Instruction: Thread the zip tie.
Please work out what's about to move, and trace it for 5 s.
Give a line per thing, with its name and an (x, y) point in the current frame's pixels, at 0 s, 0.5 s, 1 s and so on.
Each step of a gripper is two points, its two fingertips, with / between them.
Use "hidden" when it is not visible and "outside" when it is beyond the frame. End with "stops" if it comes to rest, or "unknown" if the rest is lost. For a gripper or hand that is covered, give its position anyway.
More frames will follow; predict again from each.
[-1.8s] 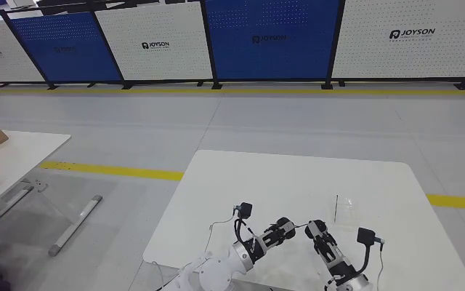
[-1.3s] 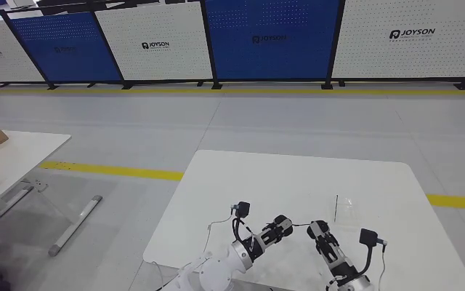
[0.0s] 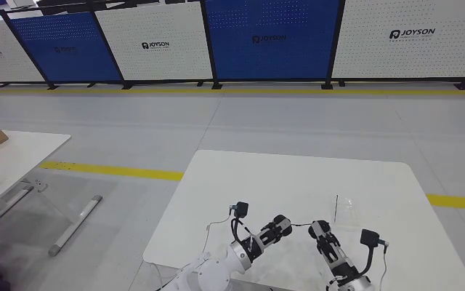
black zip tie: (298, 225) (298, 224) (297, 223) (296, 221) (295, 218) (295, 214) (294, 210) (298, 214) (301, 216) (304, 218) (306, 219)
robot's left gripper: (291, 218)/(291, 218) (290, 219)/(291, 218) (291, 219)/(291, 219) (294, 221)/(294, 221) (288, 208)/(288, 208) (287, 206)/(287, 206) (286, 204)/(286, 204) (290, 208)/(290, 208) (294, 211)/(294, 211) (295, 212)/(295, 212) (298, 214)/(298, 213)
robot's right gripper: (312, 221)/(312, 221) (312, 221)/(312, 221) (313, 221)/(313, 221) (310, 222)/(310, 222) (311, 223)/(323, 227) (315, 222)/(333, 228) (296, 230)/(325, 230) (293, 231)/(324, 228) (291, 233)/(322, 225) (294, 227)/(320, 222) (295, 224)/(309, 220)

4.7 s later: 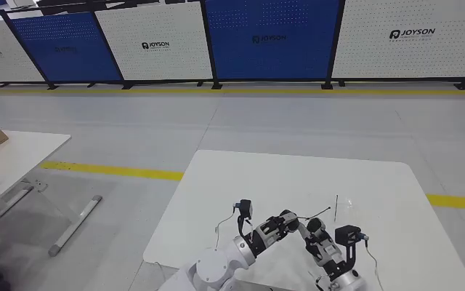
black zip tie: (305, 218) (306, 219) (307, 220) (308, 220) (307, 222) (305, 223) (303, 224) (301, 225) (299, 225) (285, 215) (269, 202)
robot's left gripper: (297, 212)/(297, 212) (298, 215)/(298, 214) (300, 217)/(300, 217) (299, 216)/(299, 216) (301, 217)/(301, 217) (304, 219)/(304, 218) (304, 216)/(304, 216) (301, 214)/(301, 213) (302, 216)/(302, 216) (297, 212)/(297, 212) (263, 195)/(263, 195)
robot's right gripper: (296, 224)/(311, 220) (297, 223)/(308, 220) (300, 222)/(306, 220) (300, 222)/(305, 220) (303, 221)/(304, 221) (301, 223)/(301, 223) (298, 224)/(298, 224) (296, 226)/(297, 226) (296, 226)/(296, 226) (298, 225)/(310, 220) (351, 223)/(366, 221)

